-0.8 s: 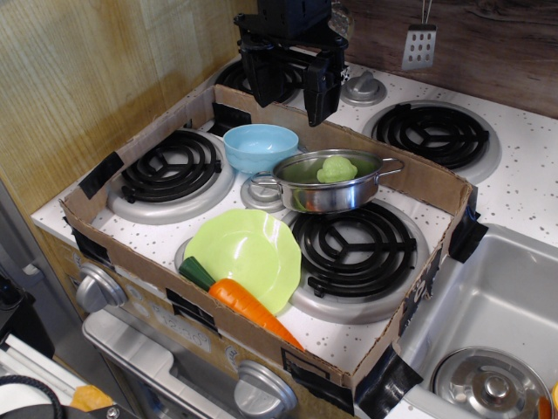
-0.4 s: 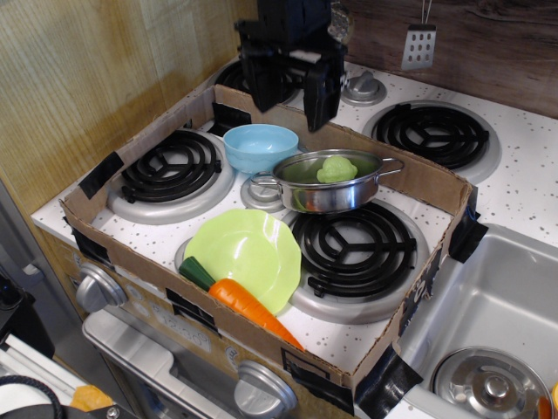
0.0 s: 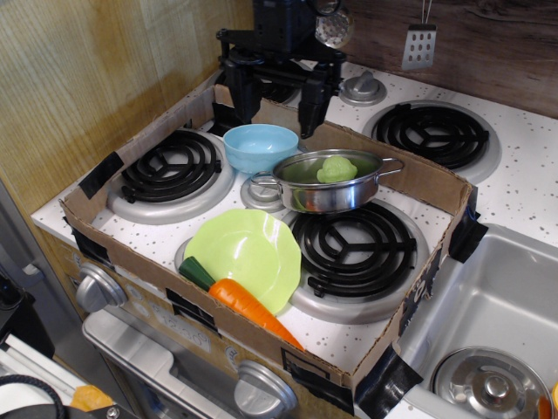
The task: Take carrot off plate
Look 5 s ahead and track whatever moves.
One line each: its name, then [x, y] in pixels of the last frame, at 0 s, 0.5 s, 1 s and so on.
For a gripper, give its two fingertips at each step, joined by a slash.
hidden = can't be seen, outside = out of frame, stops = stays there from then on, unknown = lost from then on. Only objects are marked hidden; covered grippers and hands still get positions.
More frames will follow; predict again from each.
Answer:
orange toy carrot: [242, 302] [242, 302] [242, 302] [242, 302] [242, 302] [245, 302] [253, 304] [258, 307] [257, 302] [248, 241] [218, 175]
black robot gripper: [246, 123]/[306, 138] [247, 160]/[319, 158] [241, 215]/[305, 192] [245, 256]/[296, 215] [240, 272]/[285, 227] [230, 287]/[269, 240] [224, 305]/[259, 258] [227, 314]/[258, 274] [224, 309]/[253, 275] [216, 243]/[248, 215] [188, 176]/[223, 154]

